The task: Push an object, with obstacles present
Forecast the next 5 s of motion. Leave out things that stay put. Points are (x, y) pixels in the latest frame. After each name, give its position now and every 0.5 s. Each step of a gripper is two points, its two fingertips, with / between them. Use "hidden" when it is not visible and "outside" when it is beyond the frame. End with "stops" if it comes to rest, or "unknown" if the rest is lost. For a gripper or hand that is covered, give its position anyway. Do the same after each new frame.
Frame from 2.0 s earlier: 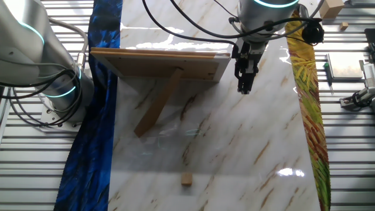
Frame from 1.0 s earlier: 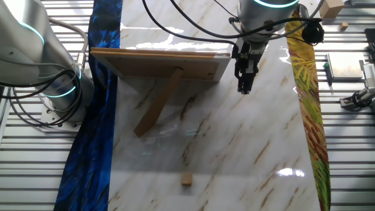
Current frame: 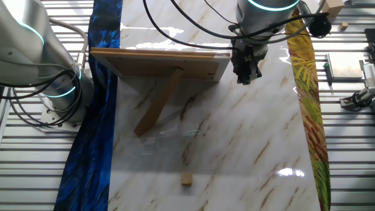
gripper: (237, 71)/(241, 82) (238, 76)/(239, 77) (239, 76)/(239, 76) (239, 76)/(239, 76) (254, 81)/(254, 81) (275, 90)/(275, 90) (274, 90)/(274, 90) (270, 95)/(270, 95) (247, 113)/(247, 113) (228, 122)/(228, 122) (229, 122)/(229, 122)

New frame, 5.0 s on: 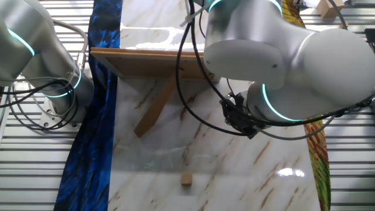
gripper: (229, 122)/(229, 122) (221, 127)/(221, 127) (203, 155)/(203, 155) (196, 161)/(196, 161) (196, 162)/(196, 162) (192, 163)/(192, 163) (183, 168)/(183, 168) (179, 174)/(179, 174) (176, 176)/(176, 176) stops

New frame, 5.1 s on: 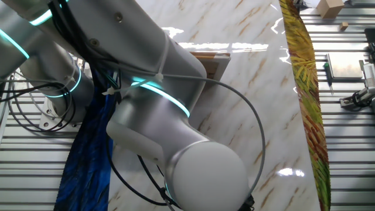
gripper: (175, 176)/(175, 176) (175, 177)/(175, 177) (176, 177)/(176, 177) (175, 178)/(175, 178) (176, 182)/(176, 182) (184, 182)/(184, 182) (193, 179)/(193, 179) (204, 174)/(204, 174) (211, 169)/(211, 169) (217, 166)/(217, 166) (219, 164)/(219, 164)

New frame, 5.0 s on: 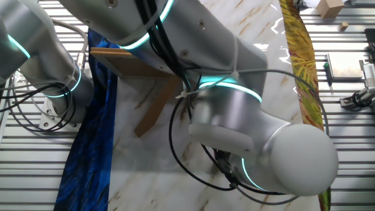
small wooden cube: (219, 168) hidden hidden hidden hidden (225, 161) stops
gripper: (219, 164)/(219, 164) (221, 169)/(221, 169) (215, 173)/(215, 173) (215, 165)/(215, 165) (221, 160)/(221, 160) (226, 154)/(226, 154) stops

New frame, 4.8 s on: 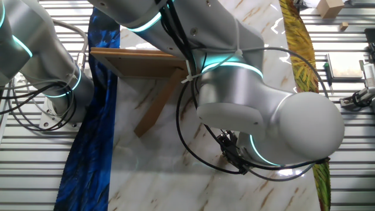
gripper: (226, 156)/(226, 156) (226, 156)/(226, 156) (227, 157)/(227, 157) (225, 162)/(225, 162) (224, 164)/(224, 164) (226, 159)/(226, 159) (238, 146)/(238, 146) (247, 136)/(247, 136) (250, 133)/(250, 133) (247, 137)/(247, 137) (252, 146)/(252, 146)

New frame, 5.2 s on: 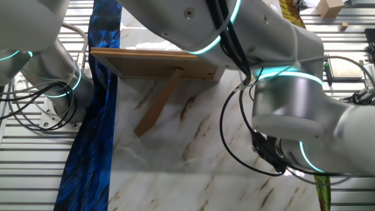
gripper: (255, 149)/(255, 149) (261, 152)/(261, 152) (261, 152)/(261, 152) (261, 152)/(261, 152) (260, 150)/(260, 150) (263, 144)/(263, 144) (263, 136)/(263, 136) (262, 133)/(262, 133) (261, 137)/(261, 137) (258, 138)/(258, 138) (257, 136)/(257, 136)

